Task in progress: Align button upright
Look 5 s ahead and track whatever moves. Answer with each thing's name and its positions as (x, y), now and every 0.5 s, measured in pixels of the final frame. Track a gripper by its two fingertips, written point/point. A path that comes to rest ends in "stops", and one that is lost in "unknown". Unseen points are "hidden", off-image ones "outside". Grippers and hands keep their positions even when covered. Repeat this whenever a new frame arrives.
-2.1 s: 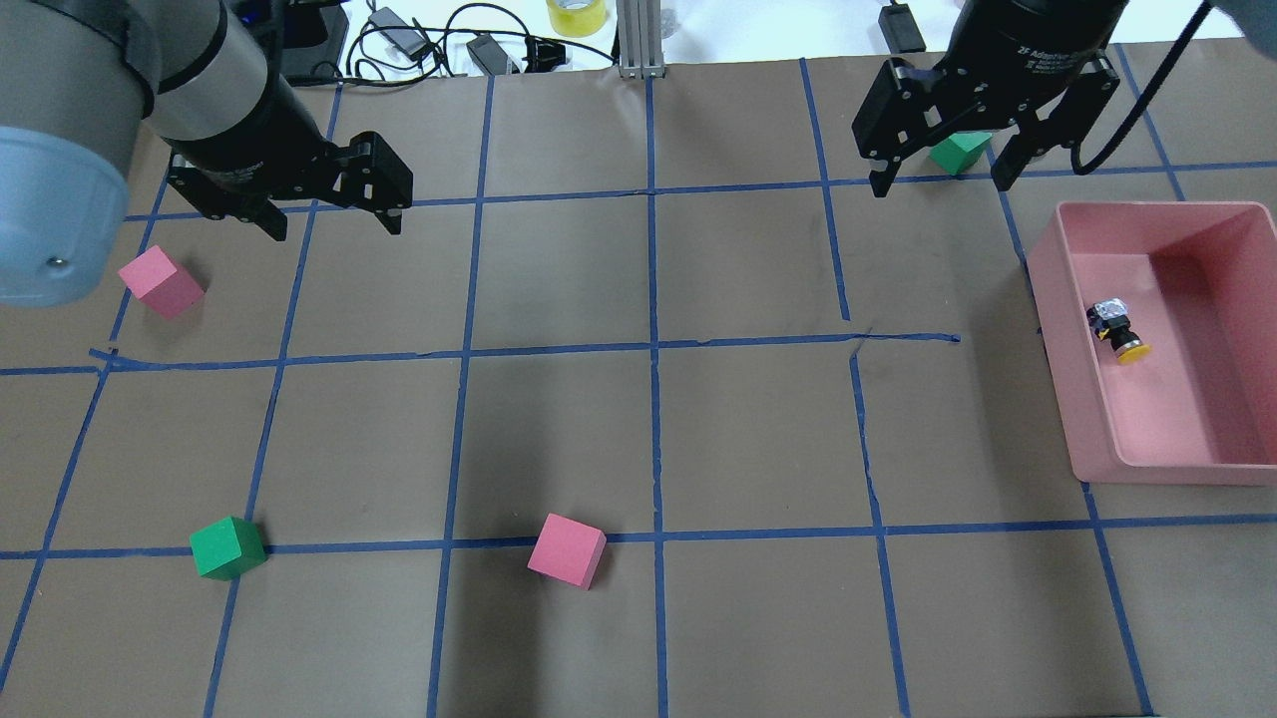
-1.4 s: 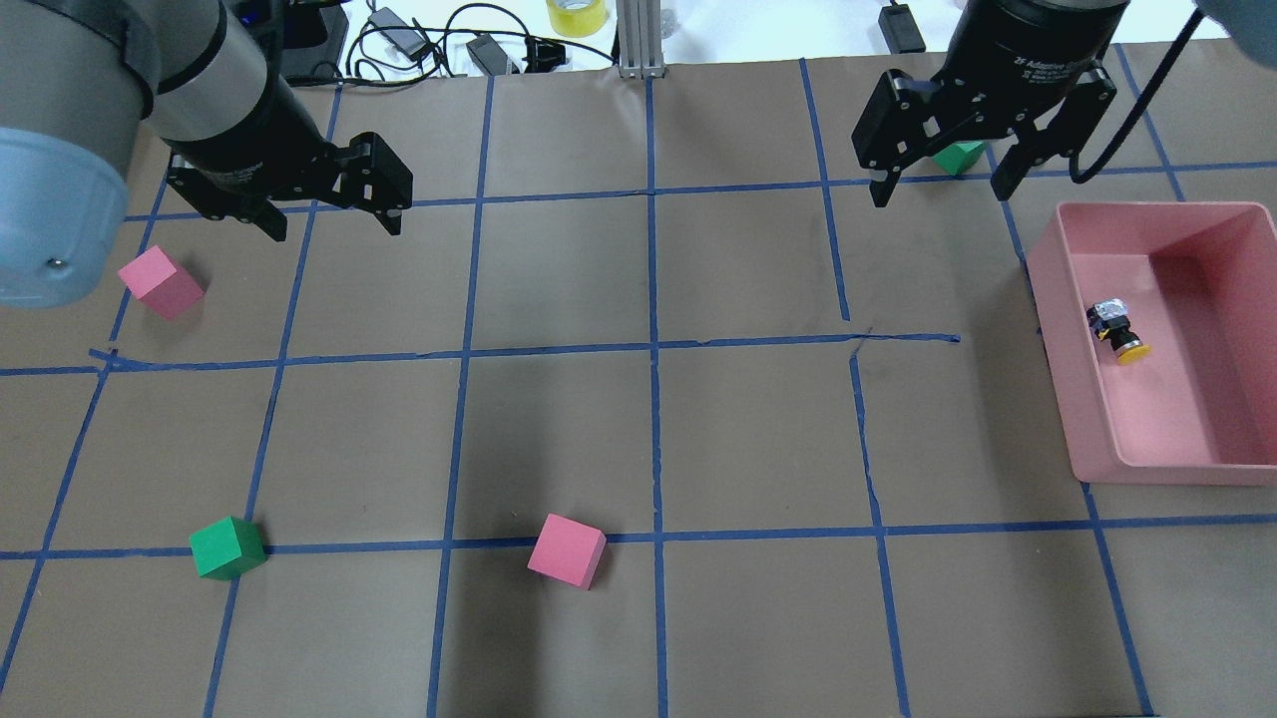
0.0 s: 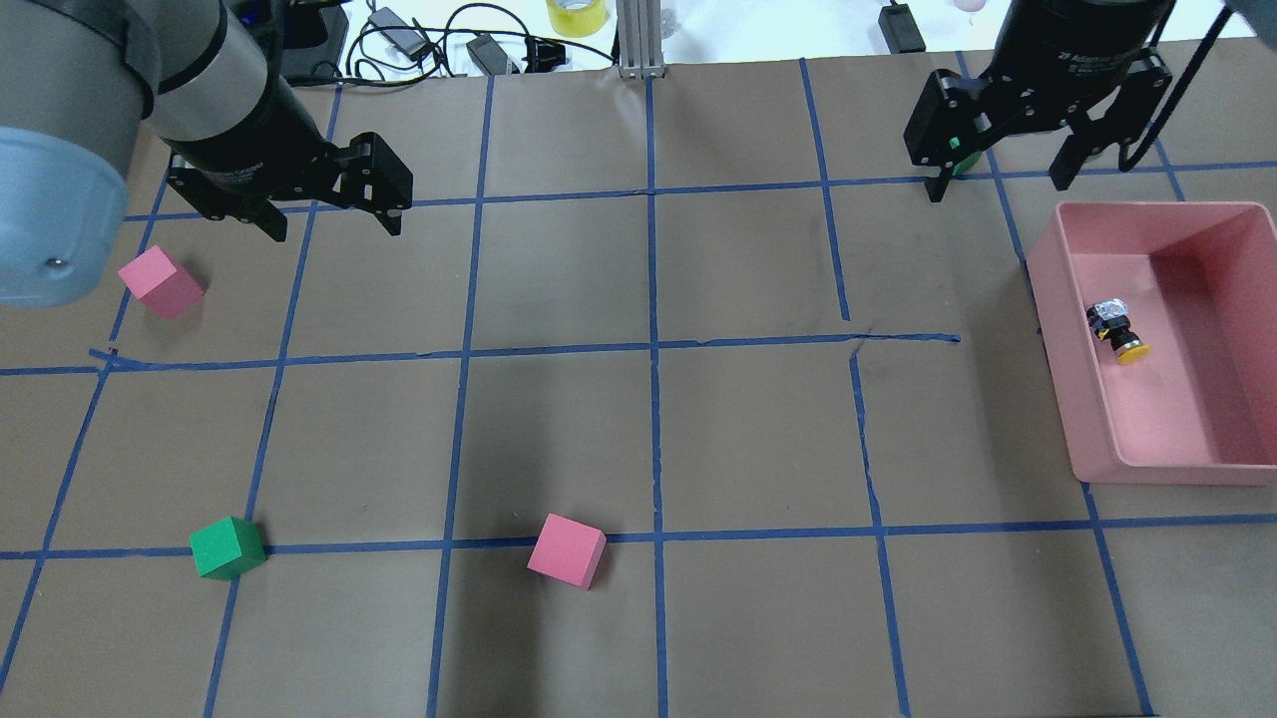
black push button with yellow cap: (1117, 331) (1117, 331) (1117, 331) (1117, 331) (1117, 331) (1117, 331) (1117, 331) (1130, 327) (1148, 321) (1186, 239) (1062, 193)
robot's right gripper: (978, 191)/(1095, 182) (1103, 189)/(1215, 193) (1152, 207)/(1252, 208) (1152, 248)/(1245, 250) (1132, 289)/(1219, 293) (1118, 320)/(1200, 326) (1106, 335)/(1185, 342) (1122, 347)/(1168, 351) (1155, 331)/(1193, 335) (1191, 261)/(1233, 263) (1067, 198)/(1108, 198)

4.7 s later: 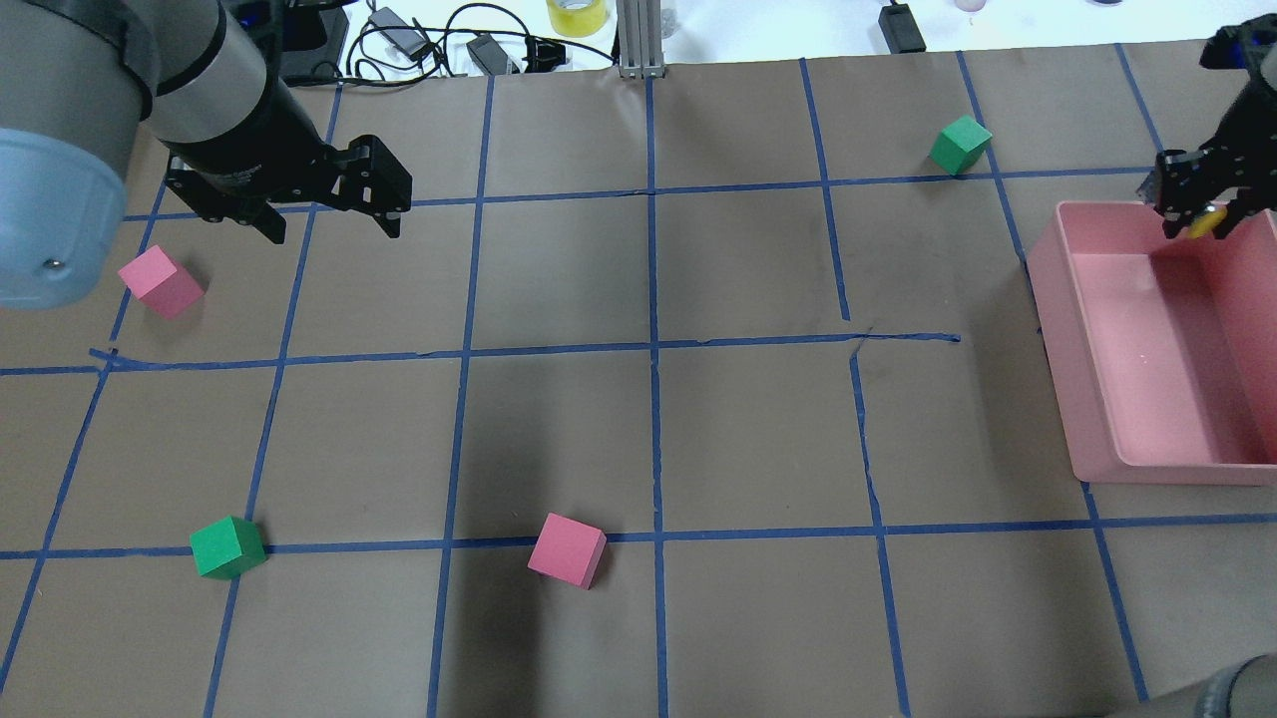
black push button with yellow cap: (1183, 203) (992, 187) (817, 201) (708, 232) (652, 259) (633, 280) (629, 295) stops
robot's right gripper: (1169, 229)/(1212, 230) (983, 194)/(1021, 195) (791, 218)/(824, 225) (688, 244)/(716, 257) (627, 270)/(654, 286) (617, 294)/(643, 310) (610, 308)/(636, 324) (611, 307)/(636, 323) (605, 295)/(655, 326) (601, 279)/(659, 316) (619, 279)/(677, 312)

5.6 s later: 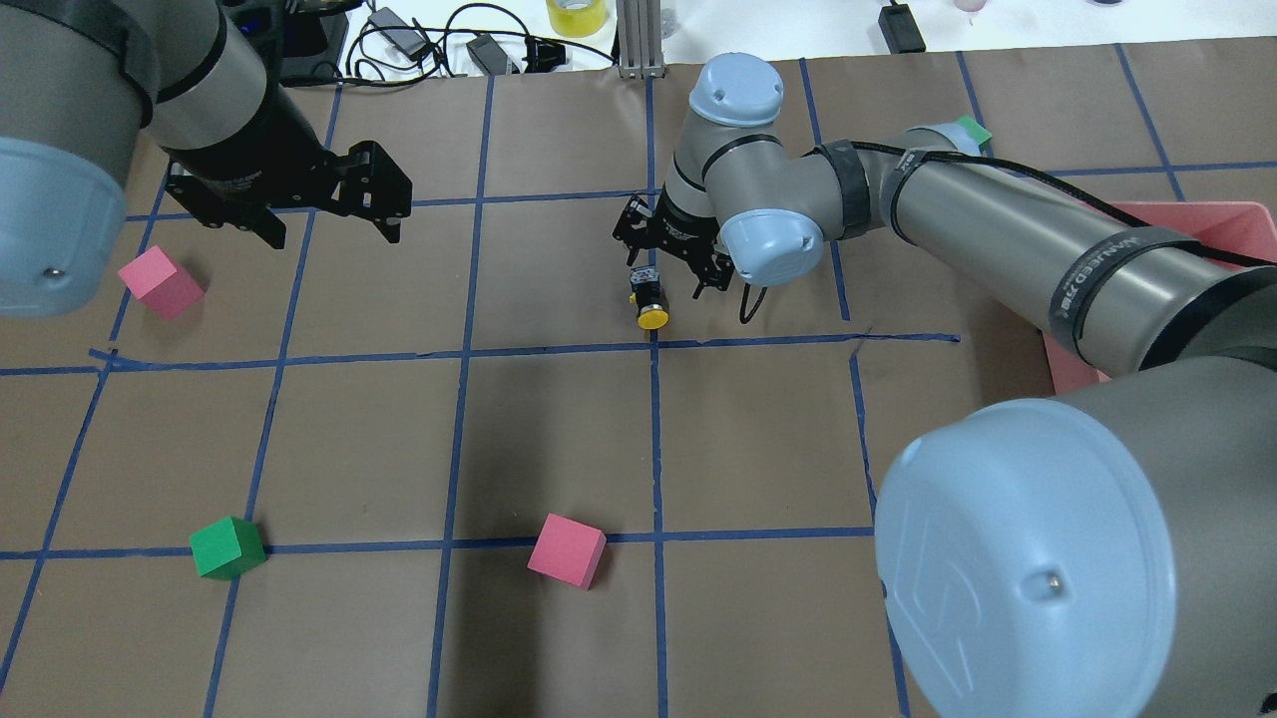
robot's left gripper: (285, 240)/(391, 233) (285, 241)/(391, 234) (285, 245)/(391, 237) (291, 251)/(396, 243) (293, 227)/(398, 219) (336, 216)/(431, 207) (405, 234)/(487, 227) (484, 238)/(559, 231) (546, 268)/(616, 253) (595, 294)/(658, 279) (621, 305)/(681, 297)
robot's right gripper: (636, 259)/(696, 289) (682, 231)/(755, 247) (780, 211)/(869, 212) (818, 204)/(918, 200) (819, 212)/(919, 208) (819, 214)/(918, 209) (832, 207)/(933, 193) (879, 209)/(984, 199) (892, 201)/(999, 191) (892, 195)/(999, 185) (890, 189)/(995, 180)

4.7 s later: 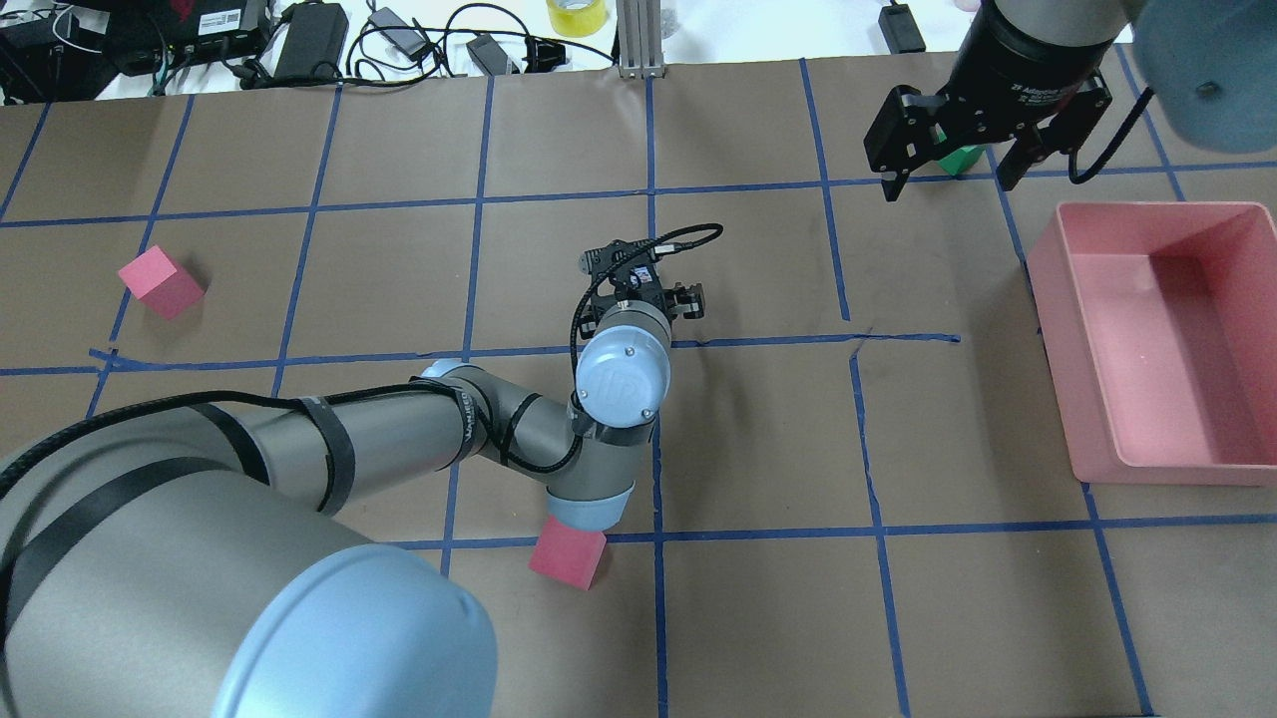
robot's left gripper: (608, 296)/(670, 283) (623, 308)/(681, 302) (633, 309)/(665, 306) (631, 289)/(661, 287) (641, 317)/(671, 309) (646, 326)/(672, 309) (652, 323)/(675, 302) (642, 327)/(664, 305) (650, 327)/(672, 305) (634, 332)/(678, 288) (593, 302)/(655, 254)

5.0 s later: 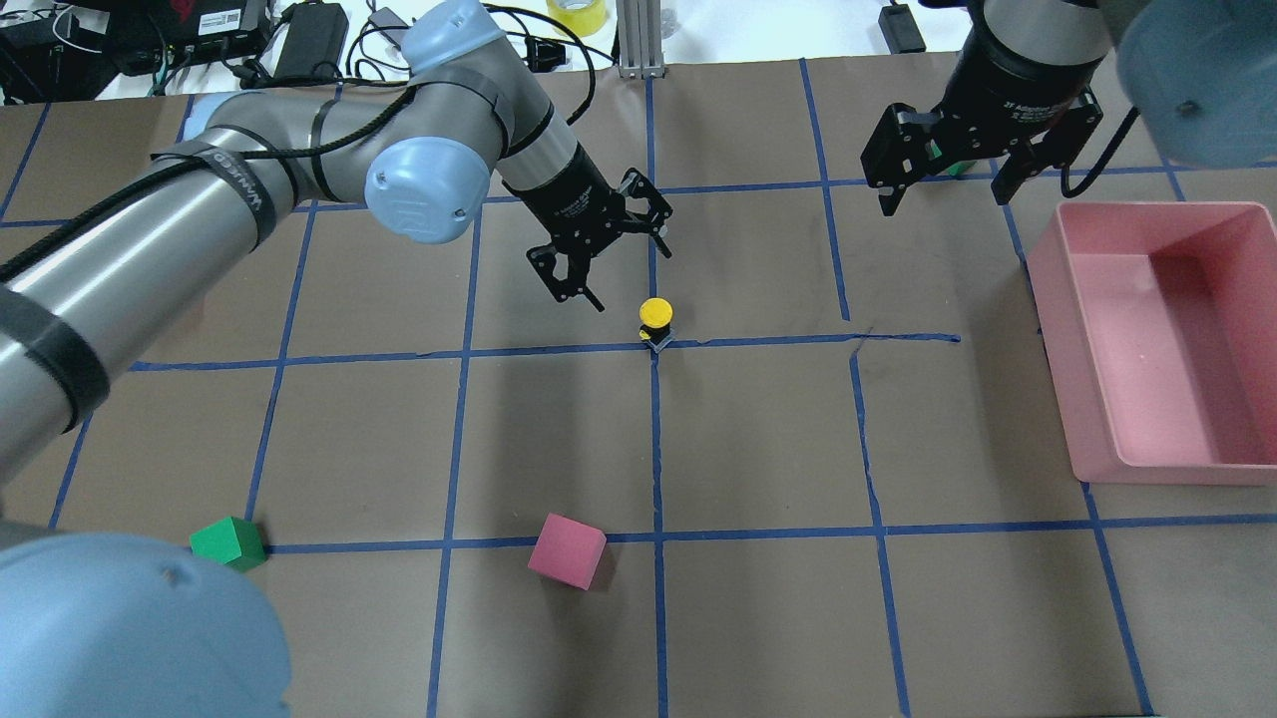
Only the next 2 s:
robot's left gripper: (599, 303)/(658, 255) (465, 289)/(554, 271) (366, 245)/(472, 239) (341, 222)/(450, 219) (343, 209)/(451, 206)

